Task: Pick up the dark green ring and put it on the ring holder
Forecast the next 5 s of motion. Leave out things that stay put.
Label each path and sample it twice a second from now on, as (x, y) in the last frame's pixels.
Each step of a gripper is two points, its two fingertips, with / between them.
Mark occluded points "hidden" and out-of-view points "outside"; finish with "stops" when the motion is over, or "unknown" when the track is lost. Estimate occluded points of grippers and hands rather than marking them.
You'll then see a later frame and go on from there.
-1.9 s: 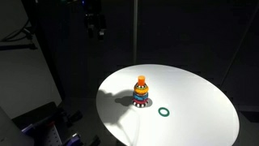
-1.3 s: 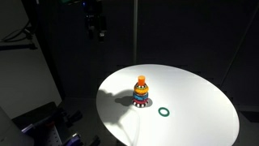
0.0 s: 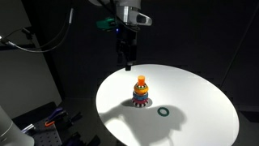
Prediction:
gripper: (127, 70)/(120, 64) (139, 86)/(132, 77) (148, 94)/(142, 84) (150, 94)/(144, 85) (151, 95)/(145, 86) (157, 100)/(153, 90) (163, 102)/(160, 92) (164, 108)/(162, 98) (163, 111)/(162, 101) (164, 114)/(163, 104) (165, 114)/(163, 104)

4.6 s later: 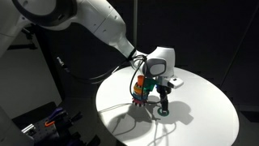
dark green ring: (163, 112) (163, 112) (163, 112) (163, 112) (163, 112) (163, 112) (163, 112) (163, 112) (165, 110) (169, 98) (165, 83)
gripper: (164, 114)/(163, 104) (165, 114)/(163, 104) (166, 113)/(164, 103) (166, 114)/(164, 104) (166, 115)/(165, 105) (166, 116)/(166, 105) (165, 117)/(165, 106) (165, 118)/(165, 107) (167, 115)/(167, 107) (172, 103)/(172, 96) (171, 84)/(171, 78)

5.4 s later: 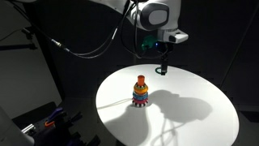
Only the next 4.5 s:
dark green ring: (161, 71) (150, 73) (144, 77) (142, 77) (142, 77) (142, 77) (142, 79) (142, 83) stops
gripper: (163, 75)/(163, 69) (151, 77)/(151, 72) (146, 81)/(145, 75) (144, 81)/(143, 76) (145, 81)/(144, 75) (144, 80)/(143, 75) (144, 81)/(143, 75) (144, 81)/(142, 74) (141, 82)/(138, 74) (139, 79)/(134, 72)

